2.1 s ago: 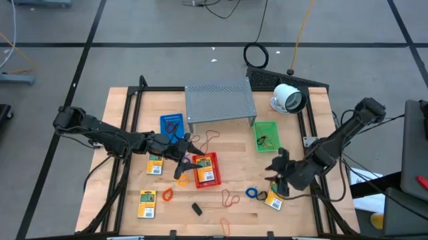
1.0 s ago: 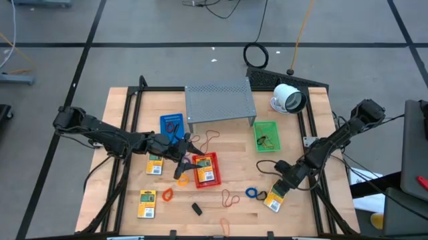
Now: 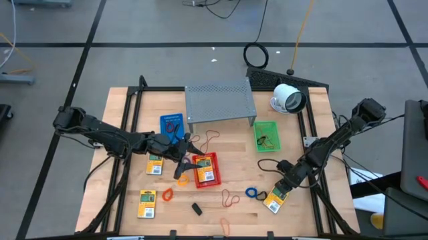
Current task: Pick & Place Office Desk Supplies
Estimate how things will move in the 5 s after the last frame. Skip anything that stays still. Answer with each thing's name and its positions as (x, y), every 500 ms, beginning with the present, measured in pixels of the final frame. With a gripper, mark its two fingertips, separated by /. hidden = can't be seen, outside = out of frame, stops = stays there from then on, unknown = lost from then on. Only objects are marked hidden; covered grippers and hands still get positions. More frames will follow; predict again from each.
yellow crayon box: (276, 200) (274, 201) (273, 203) (272, 204) (272, 204) (272, 204) (271, 205) (271, 207) (272, 209) (274, 211) (268, 193)
robot's right gripper: (281, 191)/(285, 188) (279, 194)/(279, 194) (277, 191)/(277, 190) (277, 190)/(277, 190) (275, 192)/(278, 189) (274, 193)/(276, 191) (273, 193)/(276, 191) (274, 195)/(276, 194) (277, 197)/(277, 197) (278, 199)/(278, 199) (271, 190)/(271, 190)

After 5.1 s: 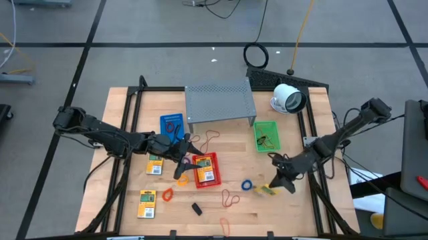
yellow crayon box: (266, 189) (251, 178) (236, 166) (228, 161) stops
robot's left gripper: (204, 155)/(202, 167) (207, 152)/(205, 163) (210, 141)/(210, 153) (217, 137)/(219, 149) (228, 140)/(230, 153) (228, 147)/(229, 160) (228, 150)/(228, 163) (229, 150)/(229, 163) (230, 150)/(230, 163) (232, 150)/(233, 163) (232, 154)/(232, 159)
robot's right gripper: (269, 186)/(269, 186) (246, 164)/(246, 164) (236, 162)/(236, 162) (234, 158)/(234, 158) stops

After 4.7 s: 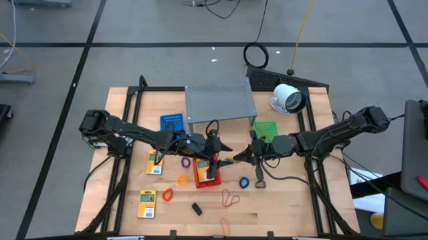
yellow crayon box: (229, 161) (229, 164) (229, 165) (225, 163) (214, 159) (201, 163) (189, 167) (196, 168) (206, 170) stops
robot's left gripper: (232, 150)/(233, 162) (232, 157)/(232, 157) (232, 158)/(232, 158) (230, 158)/(230, 158) (217, 153)/(217, 153) (205, 167)/(205, 167) (188, 160)/(188, 160) (198, 166)/(198, 166) (204, 164)/(204, 164) (206, 164)/(206, 165) (202, 161)/(203, 163)
robot's right gripper: (233, 158)/(233, 158) (233, 158)/(233, 158) (233, 158)/(233, 157) (233, 156)/(233, 147) stops

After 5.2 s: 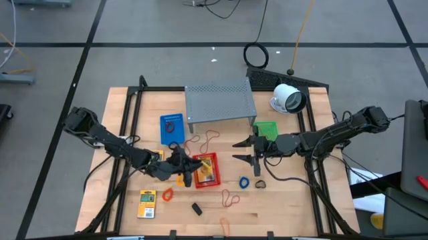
robot's left gripper: (202, 162)/(203, 165) (202, 165)/(204, 171) (200, 170)/(200, 176) (166, 163)/(167, 168) (141, 186)/(142, 191) (142, 188)/(144, 198) (150, 183)/(151, 192) (149, 189)/(150, 199) (149, 194)/(150, 201) (149, 196)/(150, 198) (145, 199)/(145, 199)

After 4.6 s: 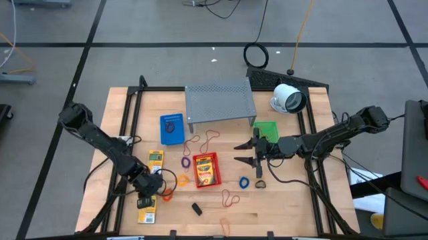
yellow crayon box: (147, 209) (145, 212) (147, 207) (165, 188) (178, 175) (200, 164) (209, 162) (206, 174) (204, 177) stops
robot's left gripper: (149, 197)/(149, 198) (146, 200)/(146, 200) (144, 201)/(144, 201) (155, 187)/(155, 187) (167, 166)/(167, 166) (190, 156)/(190, 156) (200, 156)/(200, 156) (198, 167)/(198, 167) (194, 172)/(194, 172) stops

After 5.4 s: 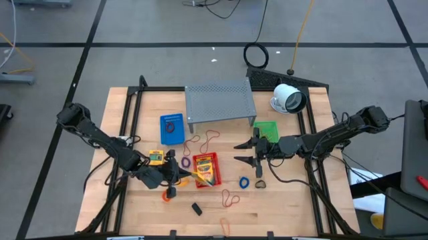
yellow crayon box: (201, 179) (200, 177) (199, 175) (198, 175) (198, 172) (206, 168) stops
robot's left gripper: (191, 175)/(191, 175) (190, 174)/(190, 175) (190, 175)/(190, 176) (190, 176)/(190, 177) (191, 179)/(191, 180) (197, 173)/(197, 174) (199, 163)/(199, 164) (199, 167)/(199, 173) (191, 164)/(190, 172) (191, 161)/(188, 167) (198, 165)/(194, 171)

